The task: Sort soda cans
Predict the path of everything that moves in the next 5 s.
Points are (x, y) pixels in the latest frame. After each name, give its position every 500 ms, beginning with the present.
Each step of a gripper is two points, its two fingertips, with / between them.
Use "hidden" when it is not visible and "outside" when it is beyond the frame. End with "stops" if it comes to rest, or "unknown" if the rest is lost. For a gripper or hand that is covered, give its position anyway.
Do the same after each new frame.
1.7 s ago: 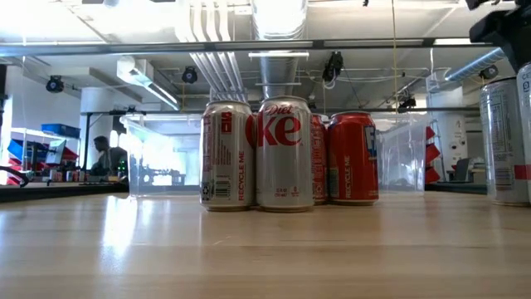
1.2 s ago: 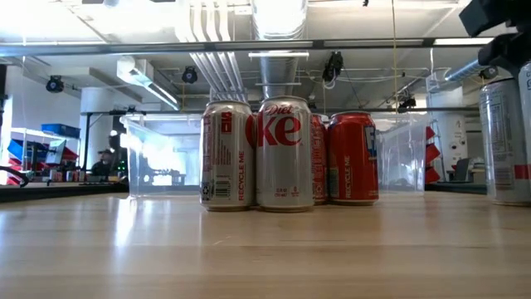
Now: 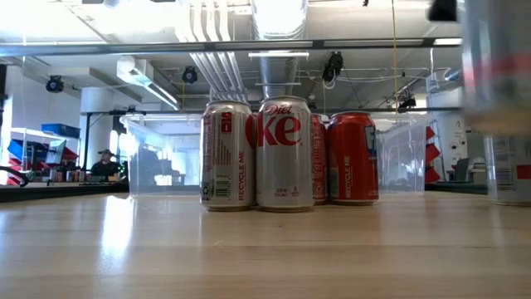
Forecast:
tall silver can with red band: (498, 56) (395, 41) (337, 61) (357, 104) hidden hidden hidden hidden hidden hidden hidden
robot's right gripper: outside/(481, 33) outside/(369, 12) (338, 42)/(346, 51) (356, 89)/(361, 93) (347, 125)/(357, 126) (342, 138)/(353, 138) (341, 138)/(353, 138) (342, 147)/(354, 146) (339, 147)/(353, 147) (335, 130)/(352, 131) (352, 66)/(365, 75)

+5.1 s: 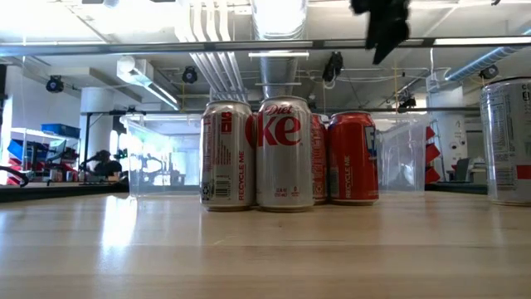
tall silver can with red band: (511, 141) (511, 141) (511, 141) (513, 141) (510, 132) (506, 124) (415, 69) (362, 72) (370, 118) (371, 142) (370, 148)
robot's right gripper: (368, 51)/(375, 64) (457, 43)/(449, 65) (506, 63)/(487, 86) (527, 101)/(508, 113) (516, 110)/(502, 120) (514, 103)/(503, 113) (395, 1)/(398, 22) (357, 54)/(367, 59) (370, 112)/(378, 114) (369, 136)/(374, 136) (368, 140)/(373, 139)

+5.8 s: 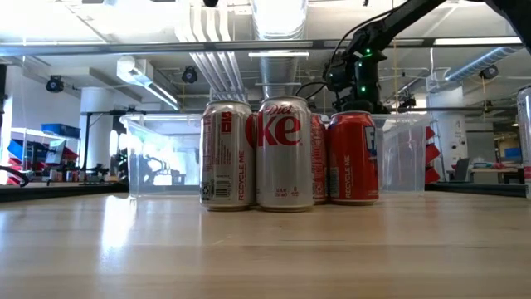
tall white can with red print: (528, 142) (528, 142) (528, 142) (528, 142) (528, 142) (528, 142) (528, 142) (509, 123) (418, 71) (340, 31) (352, 65)
robot's right gripper: (367, 148)/(373, 147) (363, 144)/(374, 142) (360, 93)/(374, 97) (411, 52)/(434, 64) (475, 69)/(503, 79) (512, 95)/outside outside (503, 90)/(524, 95) (399, 5)/(415, 26) (343, 7)/(358, 23) (354, 46)/(368, 54)

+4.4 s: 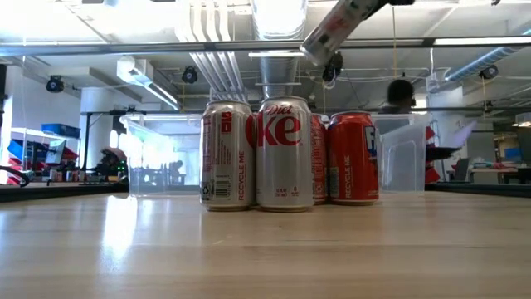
tall white can with red print: (339, 27) (350, 60) (371, 85) (382, 108) (380, 128) (378, 149) (377, 155) stops
robot's right gripper: (345, 2)/(360, 18) (351, 44)/(365, 52) (378, 65)/(391, 71) (382, 100)/(393, 100) (381, 119)/(391, 119) (379, 134)/(390, 134) (378, 140)/(392, 139) (372, 106)/(388, 105) (374, 30)/(382, 43) (439, 56)/(437, 69) (476, 8)/(476, 37)

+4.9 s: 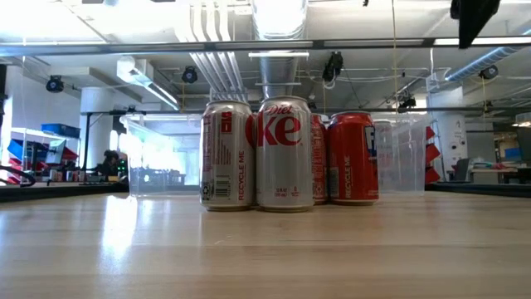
tall silver can with red band: hidden hidden hidden hidden hidden (488, 56) (360, 34) (364, 86) hidden hidden hidden
robot's right gripper: (465, 25)/(464, 46) outside/(506, 24) outside outside outside outside/(480, 5) (357, 15)/(365, 18) (360, 83)/(364, 85) (348, 110)/(348, 112) (354, 132)/(351, 133) (357, 143)/(354, 142)

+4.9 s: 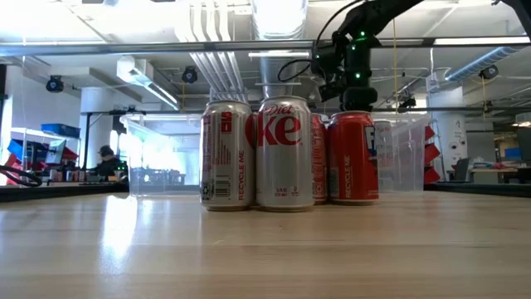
silver Diet Coke can: (227, 155) (227, 155) (227, 155) (227, 155) (227, 155) (235, 154) (233, 151) (220, 152) (220, 151) (214, 27) (194, 61)
silver Diet Coke can: (285, 154) (285, 154) (285, 154) (285, 154) (285, 154) (295, 154) (300, 154) stops
robot's left gripper: outside outside outside (189, 74)/(191, 57) (204, 131)/(208, 121) (252, 143)/(269, 135) (243, 137)/(259, 131) (226, 150)/(242, 141) (220, 153)/(234, 146) (217, 6)/outside (184, 63)/(199, 60)
robot's right gripper: (355, 141)/(353, 140) (359, 141)/(356, 141) (358, 54)/(361, 60) outside/(349, 12) (335, 13)/(343, 28) (336, 11)/(344, 26) (337, 11)/(344, 25) stops

